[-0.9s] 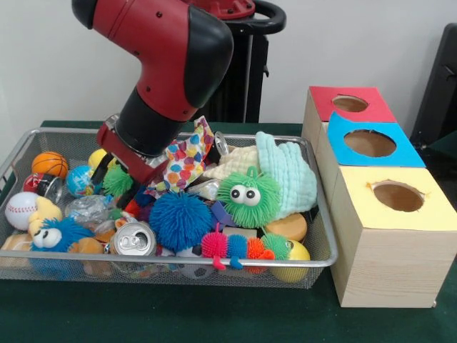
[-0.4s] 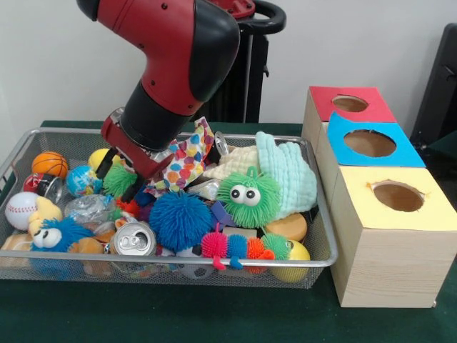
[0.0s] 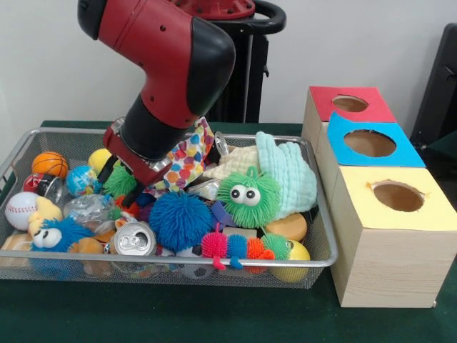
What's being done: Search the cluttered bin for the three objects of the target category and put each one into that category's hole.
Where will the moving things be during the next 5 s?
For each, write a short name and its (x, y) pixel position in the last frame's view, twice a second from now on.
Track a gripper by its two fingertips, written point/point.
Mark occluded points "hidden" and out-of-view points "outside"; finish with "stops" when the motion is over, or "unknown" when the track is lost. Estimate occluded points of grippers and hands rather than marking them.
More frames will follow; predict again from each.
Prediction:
crushed clear plastic bottle: (89, 210) (87, 213) (76, 207) (69, 205) (49, 213) (10, 253) (1, 315) (1, 320) stops
yellow plush toy: (45, 217) (44, 217) (38, 219) (31, 222) (27, 222) (35, 215) (39, 217) stops
gripper: (116, 198)/(97, 180) (106, 210)/(88, 192) (87, 202)/(69, 184) (76, 196)/(59, 177) (56, 202)/(38, 182) (30, 238)/(5, 217) (47, 253)/(19, 231) (21, 233)/outside (24, 221)/outside (7, 198)/outside outside

